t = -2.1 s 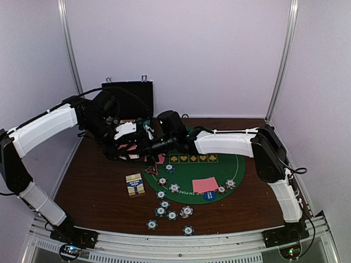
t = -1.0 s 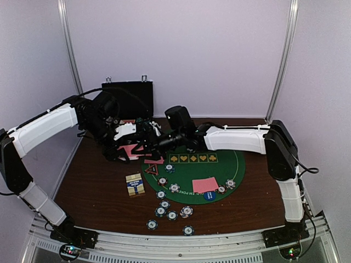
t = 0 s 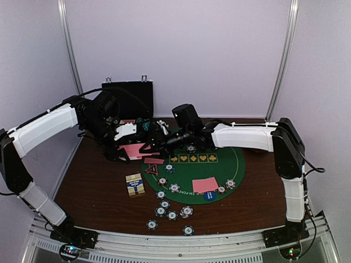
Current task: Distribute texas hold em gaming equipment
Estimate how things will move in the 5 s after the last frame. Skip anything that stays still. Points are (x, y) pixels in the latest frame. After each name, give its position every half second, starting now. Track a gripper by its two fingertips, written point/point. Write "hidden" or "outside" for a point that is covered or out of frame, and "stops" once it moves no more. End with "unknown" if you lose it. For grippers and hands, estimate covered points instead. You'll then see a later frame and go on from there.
red-backed black number card: (133, 150) (135, 149) (146, 143) (169, 137) (183, 146) hidden hidden (182, 156) stops
robot's right gripper: (141, 152)/(144, 155) (143, 152)/(146, 155) (146, 148)/(146, 148) (174, 134)/(174, 134) (186, 152)/(186, 152) (185, 150)/(186, 149) (183, 167)/(185, 154) (187, 152)/(201, 137) (185, 153)/(200, 154) (177, 156)/(192, 158) (175, 153)/(189, 155)

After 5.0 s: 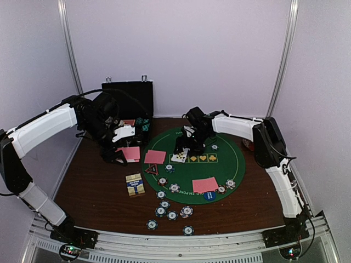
robot's right gripper: (176, 153)/(190, 155) (180, 151)/(195, 153) (171, 138)/(185, 145) (137, 150)/(148, 161) (129, 151)/(138, 162) (136, 152)/(141, 159) (140, 149)/(144, 154) (139, 149)/(144, 155) (139, 149)/(144, 156) (135, 145)/(139, 152) (138, 153)/(138, 153)

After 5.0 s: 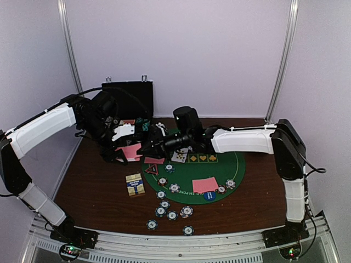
red-backed ace of spades: (132, 151) (152, 141) (181, 136) (191, 144) hidden hidden (185, 158) stops
robot's right gripper: (138, 153)/(138, 153) (161, 135)/(161, 135) (193, 135)/(193, 135) (189, 147)/(189, 147) (188, 155)/(188, 154) (186, 158)/(193, 138) (172, 133)/(193, 128) (142, 147)/(159, 157) (129, 150)/(144, 163) (124, 150)/(137, 163) (133, 149)/(145, 159)

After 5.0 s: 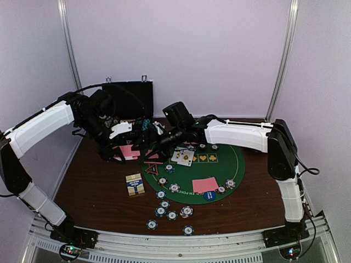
red-backed black number card: (129, 151) (129, 150) (129, 150) (129, 149) (133, 146) (175, 131) (189, 149) hidden hidden (192, 163) (192, 163)
robot's right gripper: (133, 149)/(145, 160) (136, 145)/(144, 153) (134, 142)/(139, 149) (133, 142)/(135, 145) (137, 147)/(137, 147) (181, 124)/(181, 124) (196, 139)/(196, 139) (192, 153)/(192, 153) (189, 168)/(194, 147) (173, 132)/(195, 126) (141, 152)/(157, 161)

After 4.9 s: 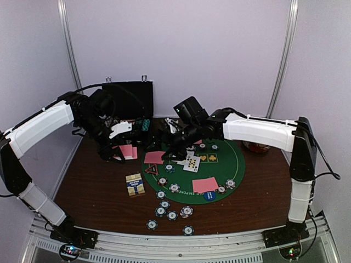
robot's right gripper: (145, 150)/(162, 158) (131, 153)/(145, 165) (123, 151)/(137, 164) (131, 150)/(143, 160) (136, 145)/(146, 153) (134, 140)/(142, 149) (134, 141)/(142, 149) (132, 143)/(138, 150) (130, 144)/(133, 148) (130, 146)/(130, 146) (137, 149)/(137, 149)

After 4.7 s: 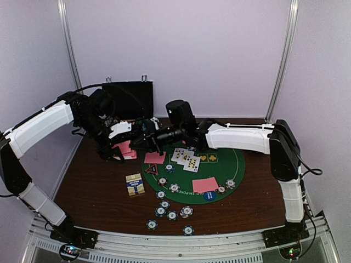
red-backed playing card: (122, 147) (130, 148) (150, 151) (170, 154) (191, 157) (209, 160) (207, 163) stops
robot's right gripper: (131, 146)/(131, 146) (141, 148)/(141, 148) (153, 145)/(153, 145) (188, 139)/(188, 139) (214, 152)/(214, 152) (218, 157)/(220, 158) (187, 136)/(200, 143) (137, 144)/(150, 155) (126, 147)/(139, 159) (130, 151)/(141, 160) (136, 147)/(144, 154)

